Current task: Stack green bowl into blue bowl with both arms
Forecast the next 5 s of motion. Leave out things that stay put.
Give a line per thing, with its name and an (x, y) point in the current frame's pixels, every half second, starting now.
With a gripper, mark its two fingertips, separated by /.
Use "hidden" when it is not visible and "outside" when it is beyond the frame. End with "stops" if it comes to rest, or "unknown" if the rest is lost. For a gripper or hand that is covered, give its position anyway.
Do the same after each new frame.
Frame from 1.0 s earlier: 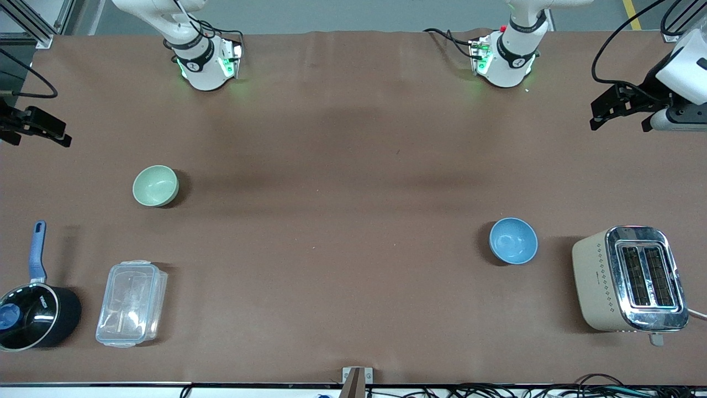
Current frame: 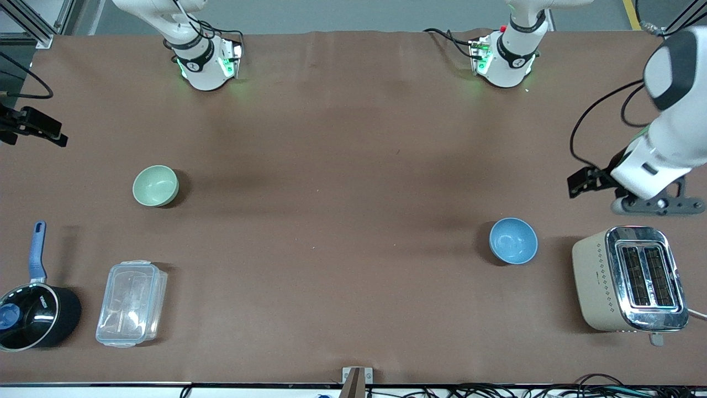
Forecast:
green bowl: (156, 186) (156, 186) (156, 186) (156, 186) (155, 186) (154, 186) (153, 187) (161, 191) (185, 202) (232, 208) (298, 205)
blue bowl: (514, 241) (514, 241) (514, 241) (512, 241) (489, 238) (431, 228) (374, 219) (336, 212) stops
robot's left gripper: (572, 195)/(614, 196) (543, 231)/(578, 232) (524, 237)/(553, 238) (519, 242)/(536, 243) (523, 246)/(525, 246) (463, 239)/(465, 239) (381, 213)/(383, 213) (354, 210)/(356, 210) (358, 225)/(377, 222) (468, 240)/(505, 231) (566, 210)/(611, 205)
robot's right gripper: (18, 141)/(64, 143) (28, 156)/(68, 158) (67, 181)/(97, 181) (97, 191)/(119, 190) (119, 191)/(140, 190) (135, 190)/(152, 188) (144, 188)/(149, 187) (136, 191)/(137, 191) (155, 201)/(156, 201) (216, 206)/(218, 206) (285, 203)/(286, 203)

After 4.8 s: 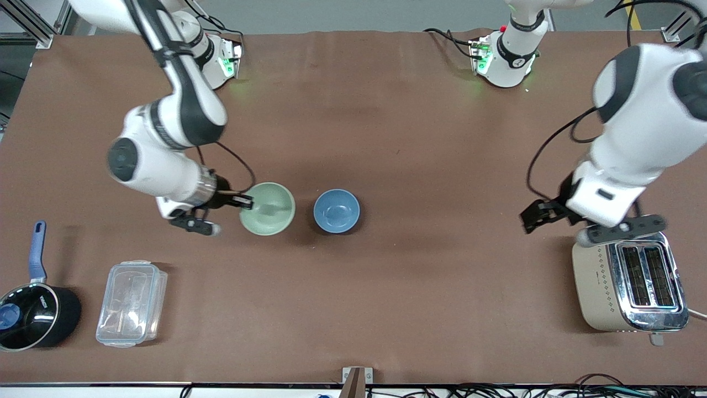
green bowl: (267, 209) (326, 202) (332, 206) (336, 209) stops
robot's left gripper: (528, 229)/(568, 222) (590, 187)/(637, 184) (600, 150)/(647, 148) (587, 127)/(635, 127) (590, 128)/(637, 127) (590, 128)/(637, 128) (589, 130)/(636, 130) stops
robot's right gripper: (250, 205)/(251, 205) (307, 200)/(308, 200) (315, 202)/(317, 202) (315, 208)/(317, 208) (315, 207)/(317, 208) (319, 204)/(320, 204) (314, 204)/(326, 205) (260, 218)/(291, 223) (142, 215)/(178, 222) (71, 181)/(109, 190) (18, 148)/(62, 156)

